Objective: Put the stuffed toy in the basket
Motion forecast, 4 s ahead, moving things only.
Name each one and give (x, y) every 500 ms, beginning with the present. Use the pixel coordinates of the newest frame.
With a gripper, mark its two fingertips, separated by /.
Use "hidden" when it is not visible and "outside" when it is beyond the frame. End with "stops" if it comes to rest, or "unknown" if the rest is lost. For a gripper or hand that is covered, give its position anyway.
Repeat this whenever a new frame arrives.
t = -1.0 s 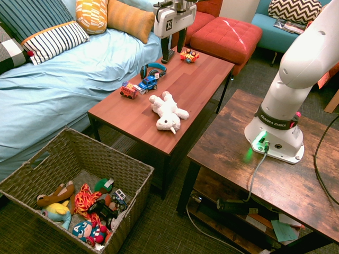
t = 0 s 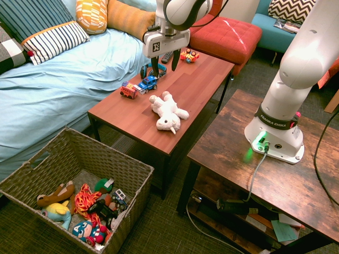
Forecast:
white plush unicorn: (168, 112) (168, 112) (168, 112) (167, 112) (165, 112) (150, 115) (120, 121) (101, 137) (91, 160)
gripper: (172, 71)/(157, 77) (172, 90)/(156, 96) (172, 108)/(157, 114) (170, 113)/(156, 119) (169, 114)/(158, 119) (160, 111)/(156, 113) (126, 104)/(124, 106) (99, 125)/(97, 127) (85, 160)/(82, 163)

